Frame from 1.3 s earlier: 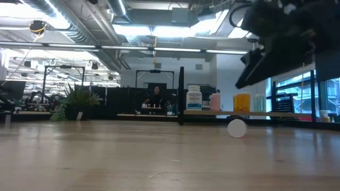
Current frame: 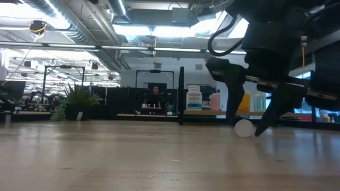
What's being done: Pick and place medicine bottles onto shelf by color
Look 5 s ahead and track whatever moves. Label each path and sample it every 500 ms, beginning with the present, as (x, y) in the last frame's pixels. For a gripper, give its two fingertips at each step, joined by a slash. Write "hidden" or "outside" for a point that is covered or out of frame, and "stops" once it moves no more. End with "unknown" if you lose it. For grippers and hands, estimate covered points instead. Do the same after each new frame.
robot's left gripper: (97, 8)/outside (96, 9)/outside (105, 6)/outside (134, 8)/outside (186, 47)/(216, 35) (218, 103)/(260, 99) (225, 120)/(267, 121) (209, 93)/(249, 86) (208, 88)/(249, 75) stops
robot's right gripper: (253, 137)/(226, 125) (225, 95)/(206, 88) (243, 36)/(229, 42) outside outside outside (310, 25)/(285, 34) (296, 79)/(270, 80) (253, 113)/(241, 110) (246, 122)/(237, 117) (245, 133)/(236, 128)

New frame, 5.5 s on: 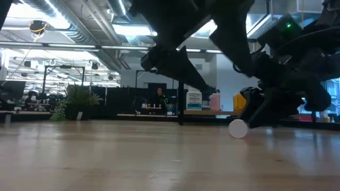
robot's left gripper: (207, 92)/(249, 80) (205, 98)/(246, 90) (210, 104)/(251, 97) (211, 113)/(252, 112) (209, 124)/(250, 127) (215, 119)/(254, 118) (216, 121)/(256, 120) (221, 119)/(262, 114) (224, 124)/(267, 119) stops
robot's right gripper: (247, 128)/(237, 125) (254, 105)/(245, 104) (247, 40)/(239, 46) (260, 11)/(247, 18) outside outside/(268, 2) outside/(271, 7) outside/(271, 9) stops

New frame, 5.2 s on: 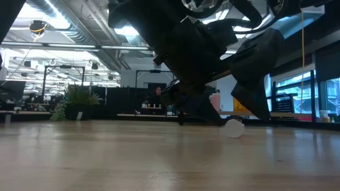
pink medicine bottle with white cap: (235, 128) (235, 128) (235, 128) (235, 128) (235, 128) (235, 128) (234, 128) (233, 128) (233, 127) (239, 124) (221, 87)
robot's left gripper: (222, 127)/(264, 124) (218, 123)/(259, 121) (219, 124)/(260, 122) (215, 127)/(255, 127) (217, 135)/(257, 134) (217, 134)/(250, 134) (218, 136)/(245, 135) (220, 137)/(239, 136) (224, 137)/(235, 137) (231, 131)/(242, 131) (213, 87)/(223, 84)

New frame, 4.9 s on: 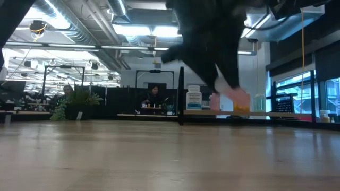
pink medicine bottle with white cap: (233, 93) (175, 62) (150, 66) (128, 101) (127, 114) (140, 114) (138, 112) (138, 113) (139, 115) stops
robot's left gripper: (221, 99)/(232, 97) (163, 60)/(170, 54) (140, 59)/(149, 54) (120, 95)/(128, 91) (116, 107)/(125, 104) (134, 108)/(144, 103) (127, 105)/(139, 102) (128, 107)/(141, 102) (128, 107)/(143, 102) (127, 108)/(148, 100) (137, 88)/(156, 82)

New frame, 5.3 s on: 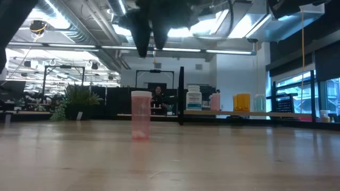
robot's left gripper: (142, 62)/(156, 56) (131, 16)/(144, 9) outside outside outside outside outside outside outside outside outside
robot's right gripper: (300, 4)/(278, 14) (300, 3)/(277, 13) (299, 3)/(277, 13) outside/(275, 9) outside outside (204, 9)/(183, 18) (160, 57)/(146, 61) (153, 83)/(141, 86) (147, 87)/(135, 90) (145, 101)/(132, 102)

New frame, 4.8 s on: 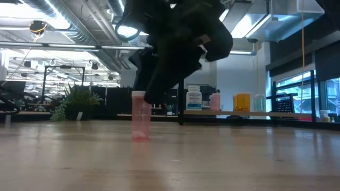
pink medicine bottle with white cap: (141, 115) (142, 115) (153, 101) (180, 67) (213, 34) (233, 52) (221, 84) (221, 98) (219, 99) stops
robot's right gripper: (147, 102)/(134, 103) (141, 101)/(132, 101) (141, 102)/(135, 102) (173, 58)/(169, 64) (206, 24)/(205, 29) (228, 45)/(230, 46) (217, 77)/(220, 78) (220, 94)/(223, 95) (215, 92)/(218, 93) (217, 95)/(220, 95) (217, 95)/(220, 96)

